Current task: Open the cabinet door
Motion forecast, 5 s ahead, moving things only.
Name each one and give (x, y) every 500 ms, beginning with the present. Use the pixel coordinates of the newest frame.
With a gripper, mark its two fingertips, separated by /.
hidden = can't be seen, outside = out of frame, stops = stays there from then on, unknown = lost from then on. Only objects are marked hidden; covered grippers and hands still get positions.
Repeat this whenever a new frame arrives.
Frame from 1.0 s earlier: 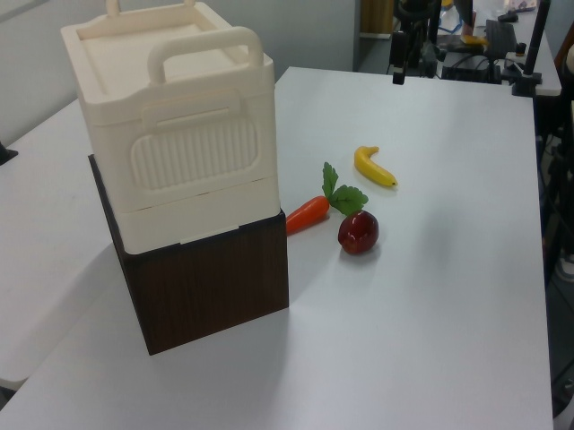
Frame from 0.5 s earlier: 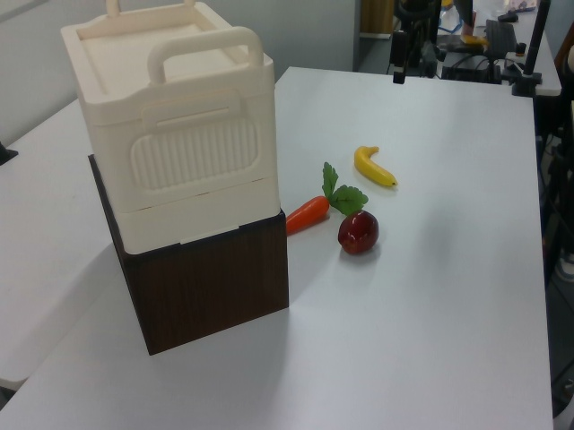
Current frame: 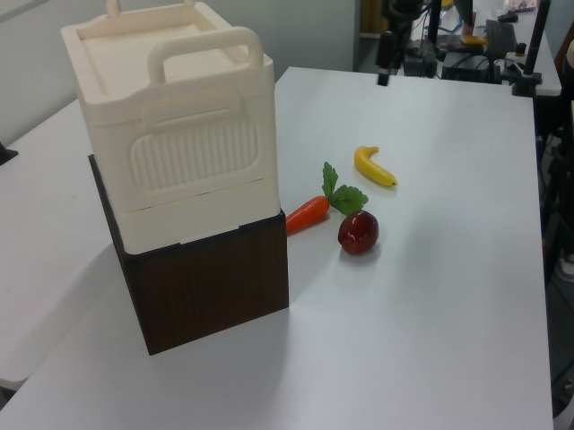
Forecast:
gripper: (398, 69)/(386, 85) (352, 74)/(348, 92) (314, 96)/(321, 116) (290, 101)/(298, 121) (274, 111)/(283, 132) (274, 123)/(276, 129) (276, 125)/(278, 129) (291, 122)/(293, 126) (308, 122)/(314, 131) (310, 86)/(322, 103) (291, 48)/(304, 65)

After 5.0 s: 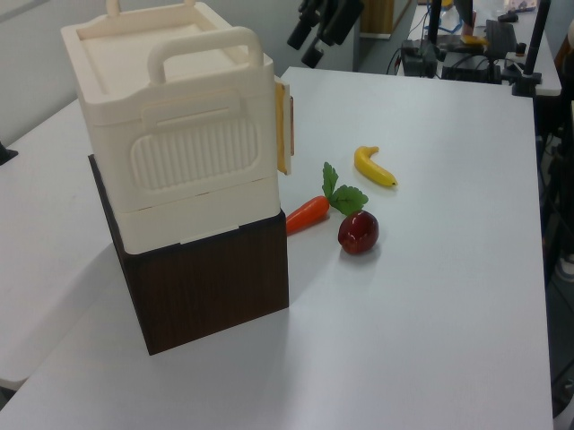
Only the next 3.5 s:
cream cabinet door: (253, 103) (256, 102) (266, 98) (277, 91) (285, 78) (280, 69) (276, 66) (274, 64)
gripper: (292, 48)/(304, 65) (275, 70)/(288, 88) (280, 84)/(292, 103) (313, 68)/(323, 84) (334, 47)/(337, 60) (353, 52)/(350, 65) (381, 64)/(370, 79) (404, 72)/(391, 89)

